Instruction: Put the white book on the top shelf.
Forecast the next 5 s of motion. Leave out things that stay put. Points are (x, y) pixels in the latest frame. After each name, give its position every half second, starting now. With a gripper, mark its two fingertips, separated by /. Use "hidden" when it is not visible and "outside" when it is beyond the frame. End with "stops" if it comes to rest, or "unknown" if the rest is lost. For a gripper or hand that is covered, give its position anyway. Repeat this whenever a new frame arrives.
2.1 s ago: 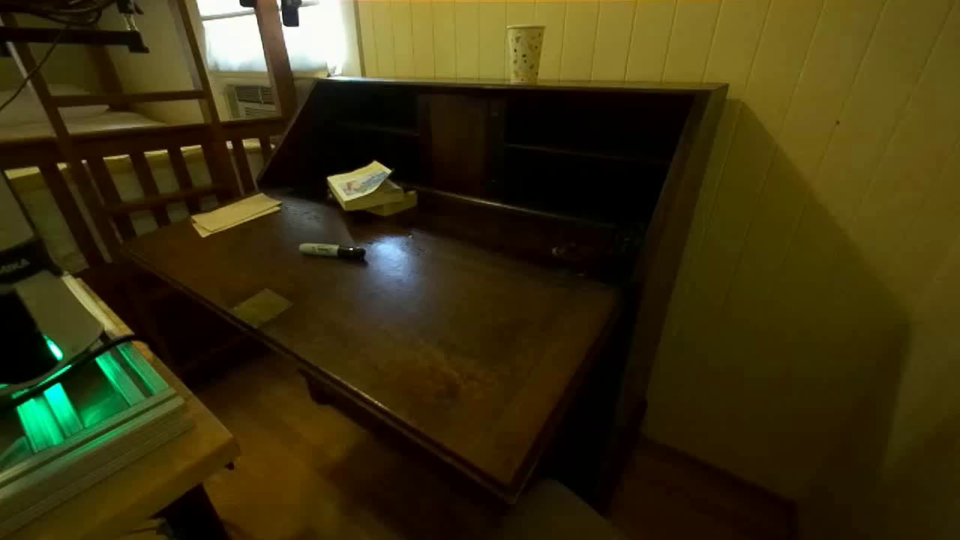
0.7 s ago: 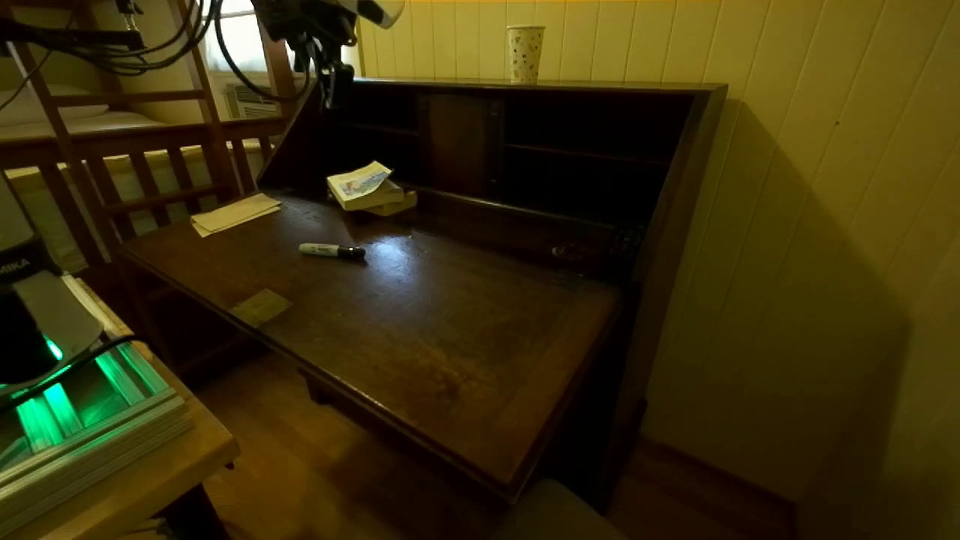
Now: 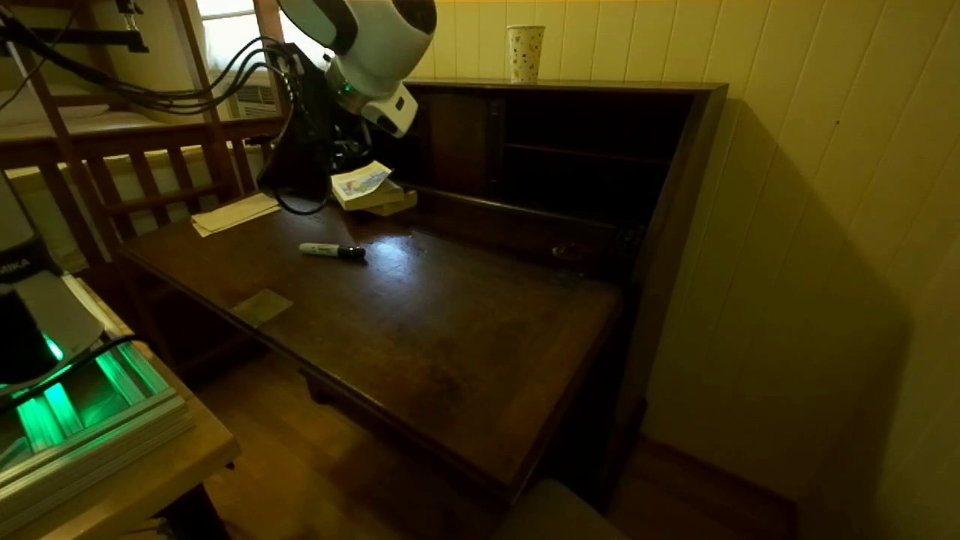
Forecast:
gripper: (329, 167)/(312, 122) (338, 185)/(324, 141) (338, 191)/(325, 147) (344, 202)/(333, 159) (348, 212)/(337, 170) (352, 215)/(340, 174) (358, 214)/(346, 174) (361, 213)/(349, 174) (361, 210)/(350, 171) (355, 207)/(349, 185) (352, 199)/(349, 188)

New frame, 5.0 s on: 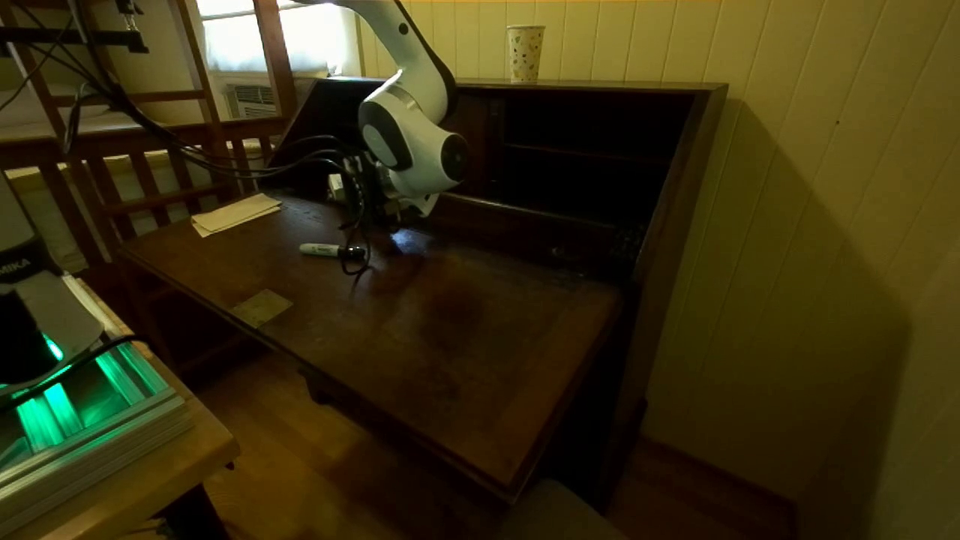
white paperback book: (363, 186) (358, 183) (353, 177) (347, 152) (344, 128) (350, 111) (361, 105) stops
gripper: (352, 199)/(349, 188) (350, 194)/(347, 182) (350, 185)/(346, 173) (349, 164)/(344, 153) (351, 145)/(345, 134) (359, 127)/(353, 116) (365, 119)/(361, 108) (367, 125)/(364, 113) (362, 128)/(359, 116) stops

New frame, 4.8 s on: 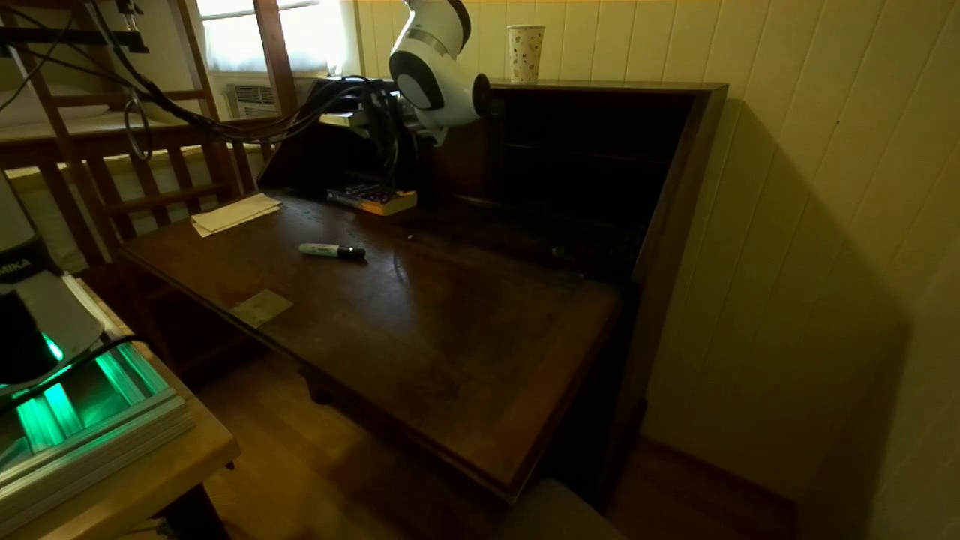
white paperback book: (358, 116) (362, 107) (371, 108) (377, 113) (381, 115) (381, 116) (382, 116) (384, 117) hidden hidden hidden
gripper: (359, 128)/(356, 116) (362, 119)/(359, 107) (370, 117)/(367, 106) (374, 124)/(370, 113) (374, 121)/(371, 111) (373, 122)/(370, 112) (374, 122)/(371, 111) (379, 120)/(376, 110) stops

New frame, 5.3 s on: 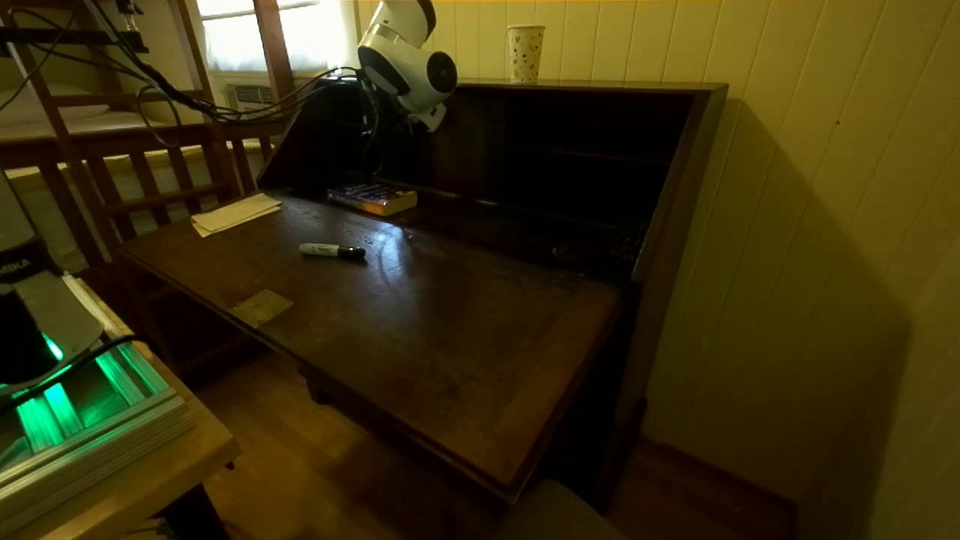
gripper: (384, 128)/(379, 103) (385, 131)/(378, 96) (379, 128)/(373, 92) (377, 131)/(373, 95) (376, 129)/(371, 95) (379, 138)/(368, 107) (379, 146)/(365, 117) (373, 147)/(356, 119) (365, 138)/(345, 112) (360, 150)/(341, 125) (343, 152)/(324, 131)

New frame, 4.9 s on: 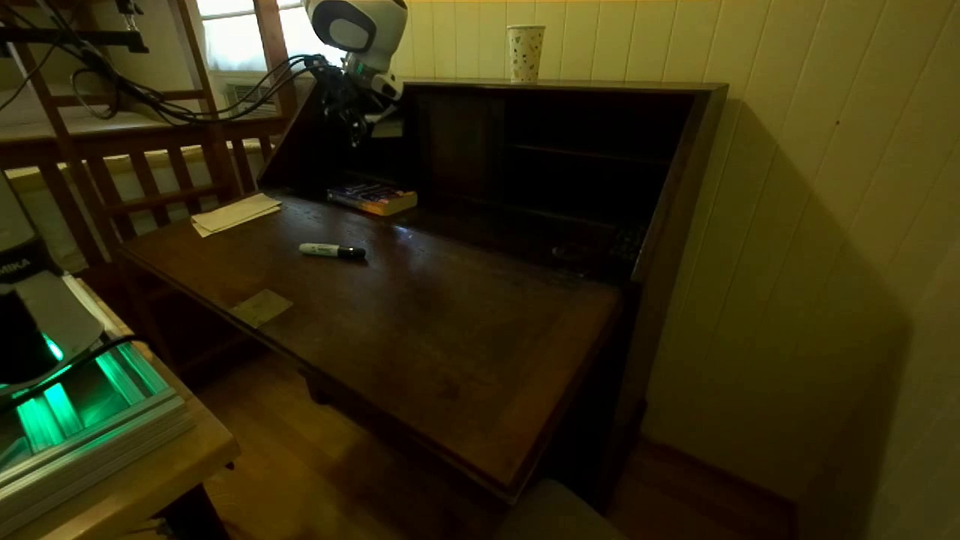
gripper: (350, 152)/(330, 128) (328, 150)/(316, 139) (333, 143)/(333, 143) (348, 138)/(348, 138) (363, 134)/(363, 134) (377, 137)/(377, 137) (384, 134)/(384, 134) (388, 130)/(388, 130) (394, 131)/(394, 131) (390, 134)/(390, 134) (372, 143)/(372, 142)

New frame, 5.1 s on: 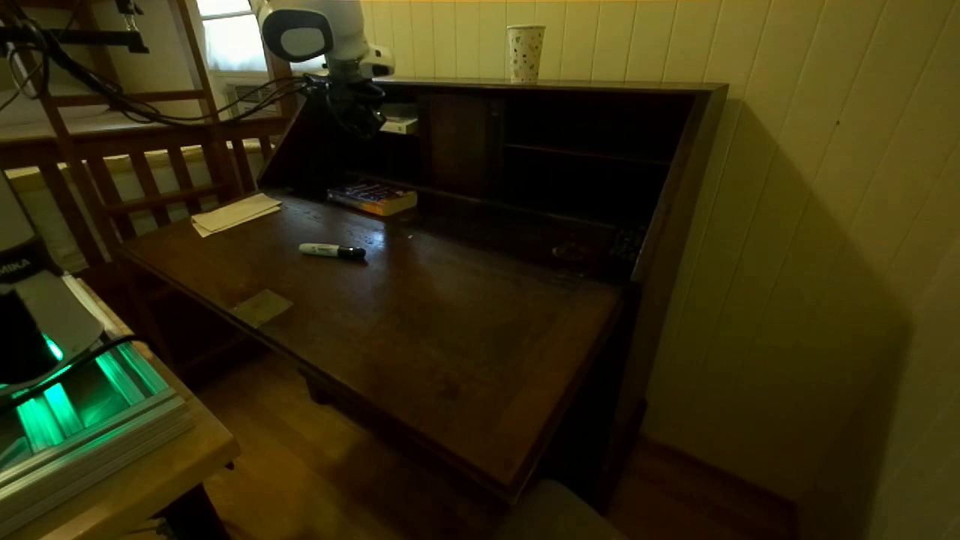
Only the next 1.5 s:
gripper: (371, 143)/(370, 143) (367, 146)/(354, 136) (359, 151)/(336, 129) (357, 159)/(334, 136)

